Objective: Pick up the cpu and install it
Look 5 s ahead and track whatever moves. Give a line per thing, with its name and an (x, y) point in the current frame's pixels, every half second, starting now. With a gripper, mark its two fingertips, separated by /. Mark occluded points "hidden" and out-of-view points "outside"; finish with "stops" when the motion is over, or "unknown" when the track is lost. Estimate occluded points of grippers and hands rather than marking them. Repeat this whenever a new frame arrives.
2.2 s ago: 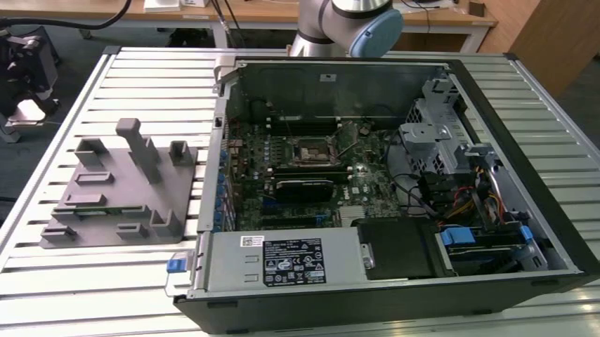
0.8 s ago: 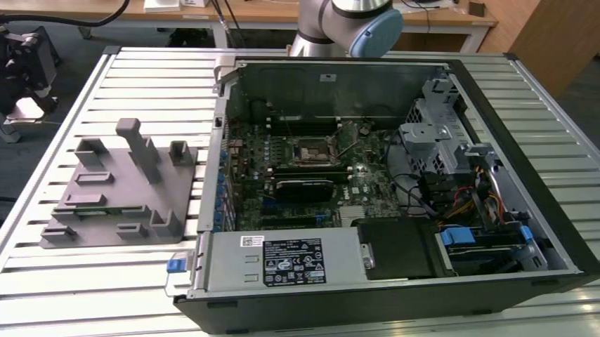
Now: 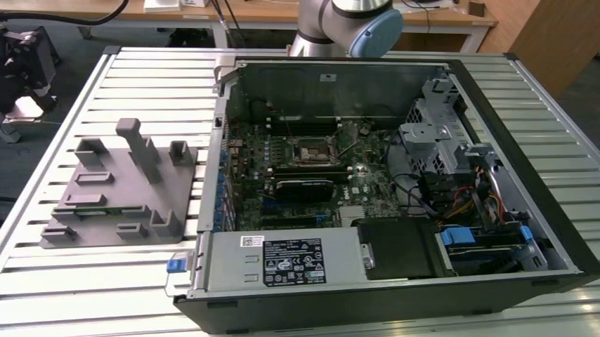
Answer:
silver square CPU: (24, 109) (24, 107) (23, 107) (23, 106) (22, 105) (21, 104) (20, 103) (19, 102) (18, 101) (17, 98) (16, 96)
gripper: (54, 117)/(21, 119) (53, 117)/(20, 118) (53, 116)/(20, 118) (53, 116)/(19, 117) (52, 115)/(19, 116) (52, 114)/(18, 116) (51, 113)/(17, 115) (50, 112)/(16, 113) (49, 110)/(15, 112) (47, 108)/(13, 110) (46, 106)/(11, 108)

